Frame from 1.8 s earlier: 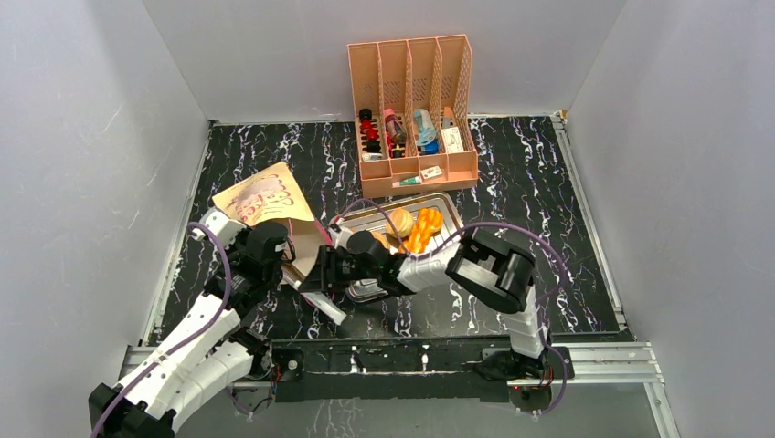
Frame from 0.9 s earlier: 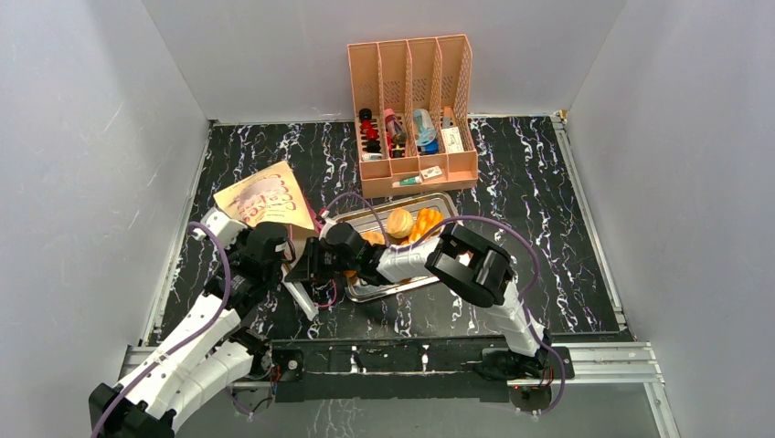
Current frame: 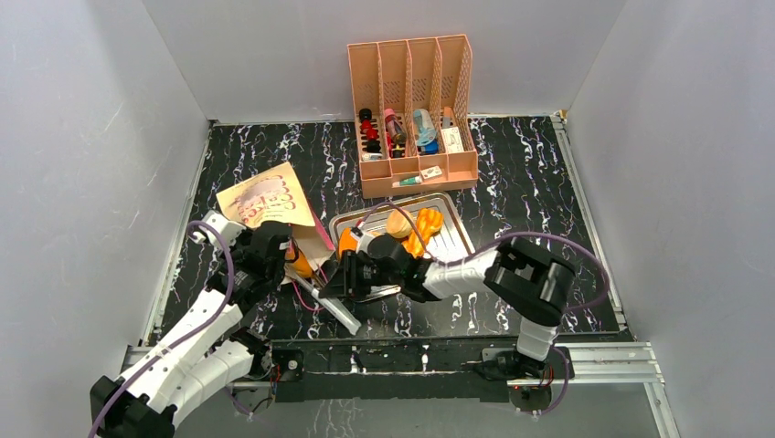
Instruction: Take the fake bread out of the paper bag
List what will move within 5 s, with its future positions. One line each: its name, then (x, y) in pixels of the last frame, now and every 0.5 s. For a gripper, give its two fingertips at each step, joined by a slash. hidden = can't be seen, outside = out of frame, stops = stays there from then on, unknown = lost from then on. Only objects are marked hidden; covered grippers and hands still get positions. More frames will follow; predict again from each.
long orange bread loaf: (289, 252) (300, 280) (309, 316) (315, 334) (316, 334) (316, 334) (316, 334) (316, 334) (317, 332) (319, 329) (318, 324)
metal tongs: (320, 296) (347, 312) (368, 347) (373, 371) (373, 371) (373, 371) (373, 371) (373, 371) (373, 371) (379, 367) (377, 362)
robot's right gripper: (320, 294)/(324, 295) (346, 304)/(349, 303) (394, 299)/(394, 299) (390, 310)/(392, 309) (376, 358)/(384, 348) (374, 378)/(384, 359) (371, 368)/(379, 353) (366, 354)/(375, 341) (353, 342)/(363, 330) (364, 344)/(368, 338) (364, 337)/(364, 337)

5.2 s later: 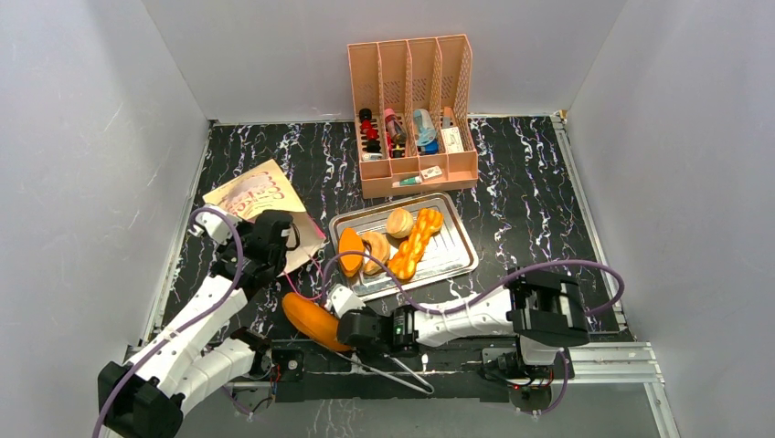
paper bag with pink handles: (265, 215) (245, 214) (238, 212) (231, 210) (224, 208) (223, 208) (223, 208) (223, 209) (225, 211) stops
long orange bread loaf: (317, 322) (305, 295) (299, 283) (294, 272) (288, 261) (287, 260) (285, 262) (286, 266) (309, 281) (329, 295) (355, 267)
metal tongs: (374, 359) (352, 330) (343, 320) (335, 311) (326, 302) (325, 301) (324, 303) (327, 306) (352, 318) (376, 329) (392, 307)
robot's left gripper: (238, 230)/(238, 230) (219, 231)/(219, 231) (196, 234)/(196, 233) (201, 229)/(201, 229) (202, 226)/(202, 226) (204, 226)/(204, 226) (204, 226)/(204, 226) (203, 226)/(203, 226) (202, 227)/(202, 226) (198, 220)/(198, 219) (197, 221)/(198, 220)
robot's right gripper: (361, 334)/(361, 334) (343, 304)/(343, 304) (329, 277)/(329, 277) (320, 277)/(335, 262) (328, 280)/(344, 262) (327, 313)/(340, 292) (329, 318)/(342, 296) (327, 313)/(334, 301) (344, 320)/(351, 309) (369, 337)/(376, 325) (385, 331)/(393, 319)

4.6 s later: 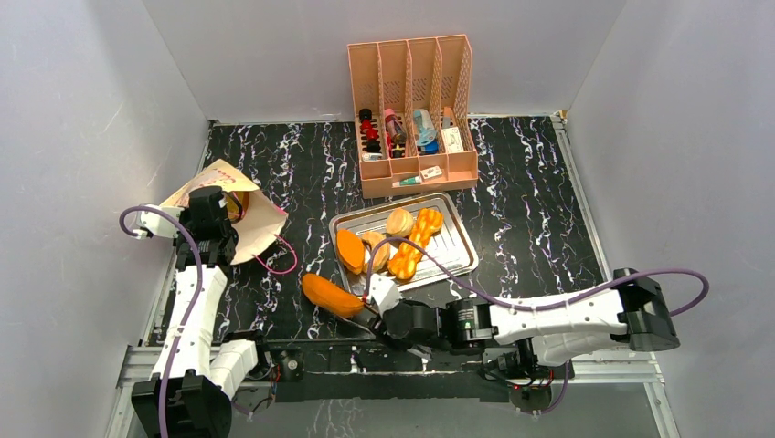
paper bag with pink handles: (226, 212) (230, 208) (234, 205) (248, 199) (253, 197) stops
long orange bread loaf: (332, 295) (359, 262) (386, 230) (421, 218) (439, 223) (440, 225) (443, 230) (448, 236) stops
metal tongs: (378, 329) (394, 304) (411, 279) (435, 268) (445, 275) (446, 278) (446, 284) (447, 292) (450, 293) (451, 293) (442, 292)
robot's left gripper: (198, 220)/(198, 220) (199, 224)/(199, 223) (206, 223)/(206, 223) (226, 211)/(226, 211) (234, 210)/(234, 210) stops
robot's right gripper: (377, 336)/(385, 324) (389, 323)/(398, 311) (405, 294)/(418, 285) (434, 283)/(448, 279) (441, 275)/(454, 273) (438, 282)/(451, 281) (437, 292)/(453, 292) stops

